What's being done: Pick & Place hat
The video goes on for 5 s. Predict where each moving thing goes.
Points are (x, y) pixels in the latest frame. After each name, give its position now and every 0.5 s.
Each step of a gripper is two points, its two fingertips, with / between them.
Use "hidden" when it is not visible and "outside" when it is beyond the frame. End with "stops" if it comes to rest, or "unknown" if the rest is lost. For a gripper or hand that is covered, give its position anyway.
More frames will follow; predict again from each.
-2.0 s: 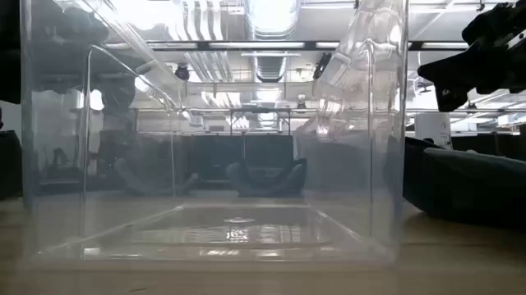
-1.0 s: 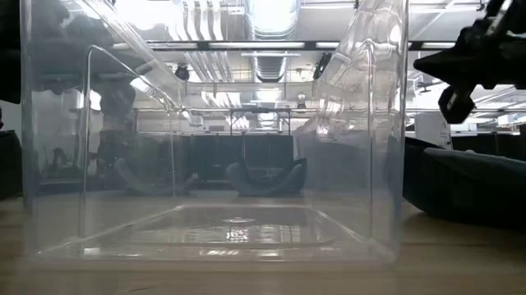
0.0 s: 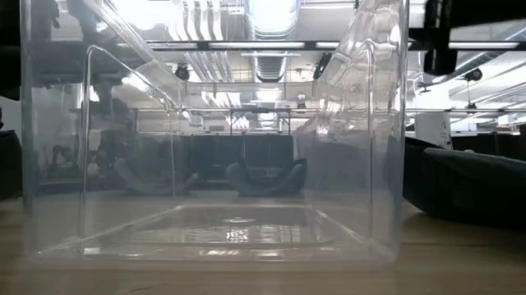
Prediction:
robot's right gripper: (383, 8)/(383, 31) (400, 19)/(411, 36) (434, 76)/(445, 79) (461, 116)/(469, 112) (472, 140)/(481, 133) (471, 148)/(480, 140) (524, 85)/outside outside outside outside outside

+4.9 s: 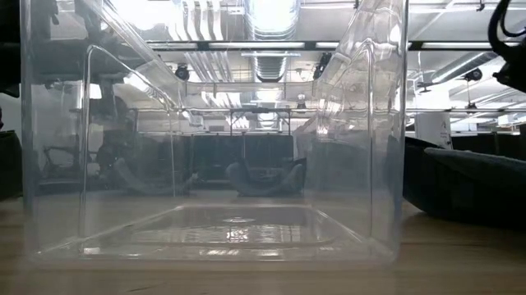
dark cap with grey brim: (470, 182) (468, 184) (476, 161) (472, 106) (443, 26) (379, 39) (340, 74) (339, 129) (341, 141) (344, 153) (345, 160)
robot's right gripper: outside outside outside outside outside (381, 11)/(381, 11) (363, 48)/(363, 48) (367, 90)/(368, 90) (365, 107)/(365, 107) (367, 122)/(367, 122) (365, 129)/(369, 128)

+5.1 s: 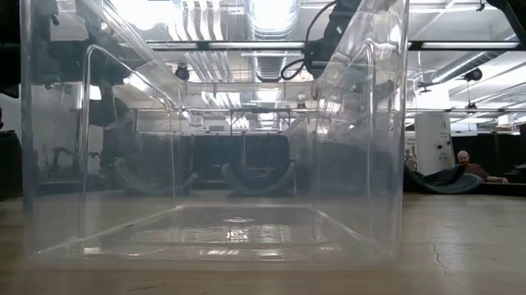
dark hat with curled brim: (259, 179) (259, 179) (259, 179) (259, 179) (259, 179) (259, 179) (259, 179) (259, 179) (254, 178) (246, 142) (248, 70)
robot's left gripper: (162, 60)/(162, 60) (162, 60)/(162, 60) (162, 61)/(162, 61) (163, 63)/(163, 63) (173, 51)/(173, 48) (192, 96)/(203, 80) (214, 146)/(228, 135) (220, 168)/(235, 160) (223, 180)/(229, 177) (217, 144)/(218, 144) (227, 68)/(227, 68)
robot's right gripper: (363, 129)/(370, 128) (346, 101)/(366, 104) (350, 56)/(369, 65) (400, 34)/(417, 41) (448, 59)/(466, 63) (432, 31)/(450, 41) outside outside outside outside outside

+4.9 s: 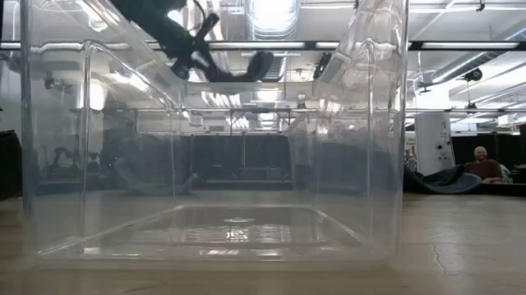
dark hat with curled brim: (238, 72) (285, 60) (325, 94) (322, 108) (314, 121) (315, 138) (316, 156) stops
robot's left gripper: (221, 77)/(221, 77) (270, 64)/(271, 64) (316, 88)/(317, 87) (299, 102)/(300, 102) (306, 106)/(311, 102) (309, 98)/(319, 87) (298, 35)/(305, 21) outside outside outside outside
robot's right gripper: outside outside outside outside outside outside (408, 1)/(417, 12) (434, 89)/(447, 89) (430, 136)/(447, 135) (413, 159)/(433, 155) (422, 171)/(442, 165)

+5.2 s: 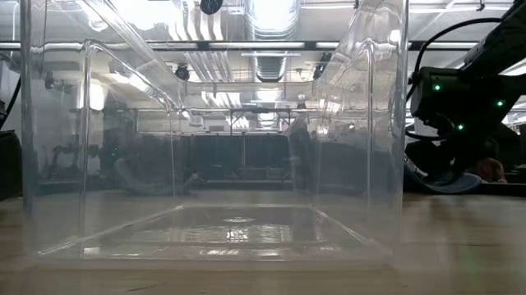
dark blue cap: (436, 179) (436, 179) (436, 179) (435, 179) (434, 179) (434, 179) (433, 170) (430, 147) (427, 124) (426, 111) hidden
robot's right gripper: (431, 177)/(452, 171) (440, 181)/(446, 180) (432, 172)/(432, 172) (433, 183)/(450, 180) (407, 180)/(433, 178) (400, 185)/(424, 181) (411, 193)/(433, 185) (432, 186)/(433, 186) (443, 146)/(443, 146) (409, 55)/(409, 55) outside

